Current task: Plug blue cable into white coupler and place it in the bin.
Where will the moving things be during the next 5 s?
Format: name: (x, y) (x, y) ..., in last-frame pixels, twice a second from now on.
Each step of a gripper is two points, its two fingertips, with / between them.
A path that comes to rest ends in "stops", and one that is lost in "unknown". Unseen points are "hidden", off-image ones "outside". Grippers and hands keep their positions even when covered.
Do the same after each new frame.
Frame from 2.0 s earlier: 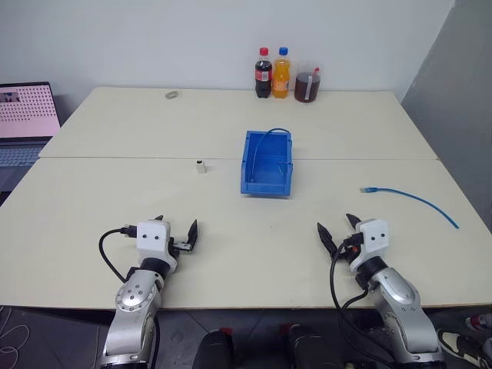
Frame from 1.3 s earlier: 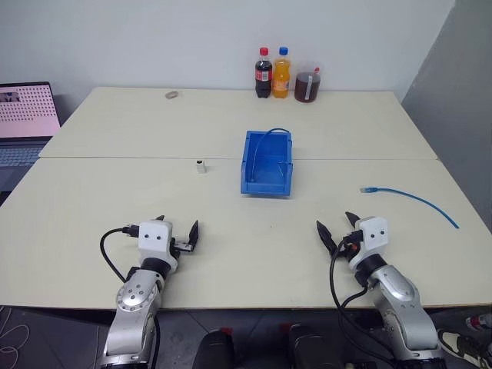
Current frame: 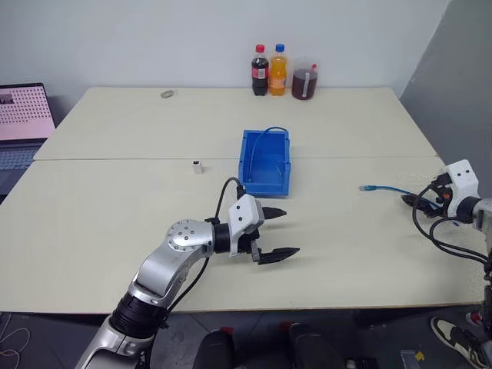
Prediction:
blue network cable: (412, 197) (408, 200) (401, 199) (408, 199) (410, 201) (405, 199) (395, 199) (357, 206) (298, 224) (278, 225) (284, 229)
small white coupler: (198, 168) (199, 168) (194, 170) (202, 168) (204, 167) (198, 169) (199, 169) (200, 168) (200, 168) (203, 166) (211, 165)
left gripper: (288, 213)/(300, 249) (291, 215)/(303, 251) (281, 237)/(291, 275) (229, 234)/(241, 265) (273, 231)/(284, 270) (296, 219)/(306, 257) (288, 231)/(295, 270) (255, 249)/(262, 286) (215, 247)/(225, 278) (195, 240)/(207, 268) (211, 231)/(224, 259)
right gripper: (401, 197)/(427, 187) (408, 208)/(419, 203) (413, 214)/(419, 211) (386, 198)/(388, 194) (422, 214)/(447, 203) (434, 223)/(462, 219) (426, 221)/(431, 218) (392, 224)/(394, 221) (337, 229)/(338, 225) (314, 228)/(315, 224) (326, 253)/(330, 228)

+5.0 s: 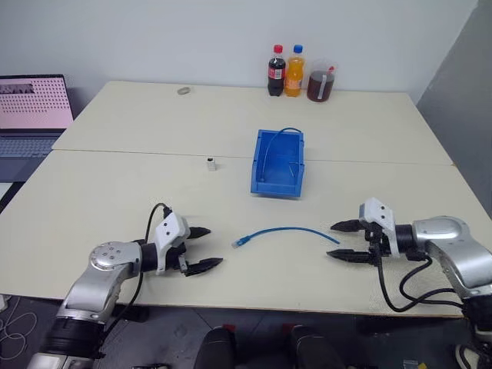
blue network cable: (284, 229) (289, 229) (289, 229) (304, 214) (323, 195) (337, 180) (335, 181) (334, 182) (331, 181) (331, 178) (330, 178)
left gripper: (211, 231)/(224, 259) (234, 228)/(245, 256) (244, 234)/(246, 243) (253, 227)/(255, 232) (264, 215)/(266, 220) (272, 205)/(274, 211) (246, 203)/(255, 214) (219, 201)/(236, 217) (193, 181)/(218, 197) (197, 169)/(225, 175) (204, 163)/(228, 168)
right gripper: (326, 253)/(330, 228) (310, 253)/(315, 223) (308, 250)/(315, 221) (297, 236)/(306, 212) (285, 219)/(294, 203) (273, 204)/(280, 196) (272, 205)/(278, 198) (271, 206)/(276, 200) (270, 207)/(274, 201) (270, 201)/(275, 196) (269, 201)/(274, 195)

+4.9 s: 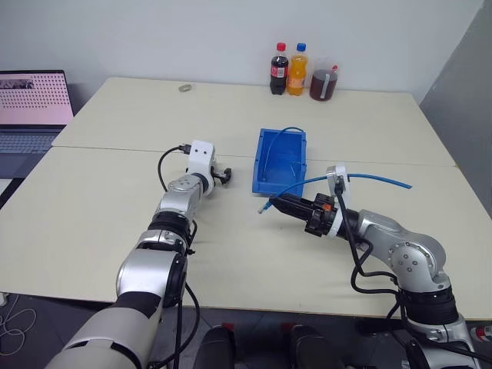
blue network cable: (330, 178) (330, 178) (335, 181) (352, 194) (346, 199) (314, 201) (307, 203) (305, 206) (296, 201) (289, 198) (288, 200)
small white coupler: (212, 163) hidden hidden (235, 208) (252, 241) (256, 241) (256, 241) (257, 241) (258, 242) (256, 244) (255, 246)
left gripper: (203, 164)/(230, 168) (207, 162)/(223, 165) (214, 169)/(221, 172) (237, 206)/(241, 214) (254, 239)/(256, 251) (258, 238)/(259, 250) (258, 238)/(260, 250) (258, 238)/(261, 250) (258, 238)/(261, 250) (257, 239)/(260, 251) (256, 241)/(258, 254)
right gripper: (269, 201)/(274, 195) (269, 201)/(274, 195) (273, 205)/(278, 200) (284, 223)/(287, 217) (280, 231)/(283, 225) (263, 233)/(265, 226) (260, 231)/(262, 224) (258, 234)/(260, 228) (256, 236)/(258, 230) (254, 237)/(255, 231) (252, 239)/(254, 233)

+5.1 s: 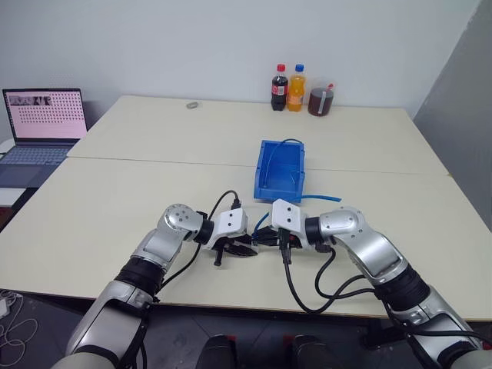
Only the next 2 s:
blue network cable: (288, 201) (289, 204) (294, 208) (310, 169) (324, 119)
small white coupler: (254, 246) (255, 248) (254, 247) (260, 209) (266, 158)
left gripper: (256, 241)/(258, 254) (256, 243)/(258, 256) (258, 238)/(258, 256) (242, 206)/(251, 230) (227, 169)/(244, 198)
right gripper: (251, 240)/(254, 234) (253, 243)/(255, 237) (253, 244)/(255, 237) (264, 200)/(267, 194) (274, 145)/(277, 141)

